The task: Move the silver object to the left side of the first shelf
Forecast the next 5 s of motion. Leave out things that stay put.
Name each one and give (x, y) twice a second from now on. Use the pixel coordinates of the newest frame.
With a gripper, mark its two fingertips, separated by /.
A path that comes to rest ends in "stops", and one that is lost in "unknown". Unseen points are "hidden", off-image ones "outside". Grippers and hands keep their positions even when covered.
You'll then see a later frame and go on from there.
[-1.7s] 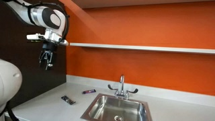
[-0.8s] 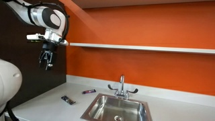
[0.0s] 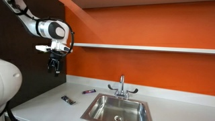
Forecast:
gripper: (57, 76)/(50, 73) (64, 83)/(57, 80) (68, 89)/(62, 86) (70, 94)/(64, 91) (71, 97)/(64, 93) (71, 97)/(64, 94) (70, 98)/(64, 95) (70, 98)/(63, 95) (73, 98)/(65, 95) (76, 96)/(66, 96) (76, 96)/(66, 96)

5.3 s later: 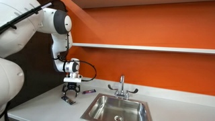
silver and black snack bar: (68, 100) (68, 100) (68, 100) (68, 100) (68, 100) (70, 100) (70, 100) (70, 100) (69, 97) (67, 94) (65, 89)
gripper: (76, 97)/(66, 97) (76, 97)/(65, 98) (74, 99)/(64, 100) (74, 99)/(64, 101) (74, 100)/(65, 101) (72, 100)/(68, 101) (72, 100)/(69, 101) (72, 100)/(68, 100) (71, 97)/(68, 97) (69, 95)/(65, 95) (67, 92)/(63, 91)

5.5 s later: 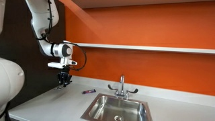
silver and black snack bar: (63, 85) (65, 77) (67, 69) (68, 63) (69, 57) (69, 52) (70, 46) (73, 41) (76, 38) (79, 39) (84, 39)
gripper: (65, 87)/(62, 86) (66, 79)/(64, 78) (68, 70)/(66, 70) (69, 64)/(67, 64) (70, 59)/(68, 58) (70, 53)/(68, 53) (71, 47)/(69, 47) (73, 41)/(71, 41) (77, 39)/(75, 39) (81, 40)/(79, 40) (85, 40)/(83, 40)

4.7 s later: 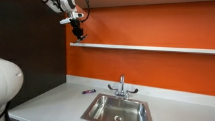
silver and black snack bar: (81, 39) (85, 39) (87, 39) (88, 40) (89, 42) stops
gripper: (82, 40)/(80, 40) (86, 40)/(84, 40) (89, 41)/(87, 41) (90, 42)/(88, 42) (93, 42)/(87, 42) (92, 41)/(87, 41) (90, 40)/(84, 40) (86, 42)/(81, 42) (80, 45)/(74, 45) (74, 58)/(69, 57) (67, 78)/(62, 75)

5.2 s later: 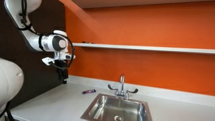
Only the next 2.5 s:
gripper: (66, 83)/(61, 80) (72, 90)/(65, 87) (82, 94)/(73, 92) (84, 96)/(75, 94) stops

